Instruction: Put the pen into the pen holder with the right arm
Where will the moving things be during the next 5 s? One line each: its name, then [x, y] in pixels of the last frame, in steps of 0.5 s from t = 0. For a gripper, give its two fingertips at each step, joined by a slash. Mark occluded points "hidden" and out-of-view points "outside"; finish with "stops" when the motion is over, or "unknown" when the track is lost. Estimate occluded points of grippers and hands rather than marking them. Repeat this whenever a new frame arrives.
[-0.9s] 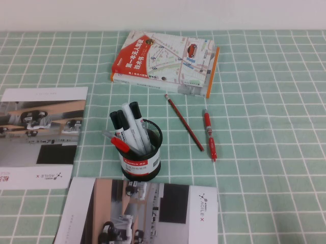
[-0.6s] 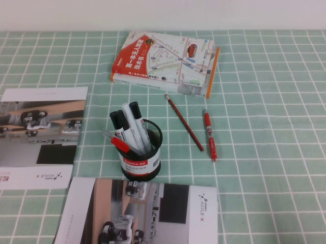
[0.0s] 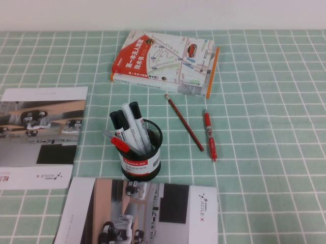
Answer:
red pen: [210, 135] [210, 135] [210, 135] [210, 135] [210, 135] [212, 136] [215, 120] [185, 89] [132, 96] [129, 127] [128, 143]
robot's right gripper: outside [324, 184]/[324, 184] [287, 151]/[287, 151] [225, 132]/[227, 132] [200, 126]/[210, 125] [204, 133]/[211, 132] [219, 124]/[223, 123] [178, 78]/[182, 77] [125, 102]/[129, 99] [127, 127]/[130, 123] [130, 133]/[142, 121]

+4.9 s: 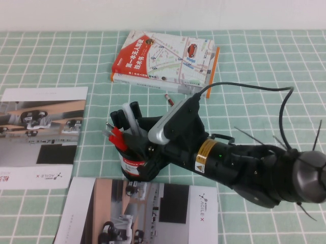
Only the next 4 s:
robot's right gripper: [126, 136]/[139, 123] [183, 107]/[184, 107] [259, 156]/[259, 156] outside outside outside outside stops

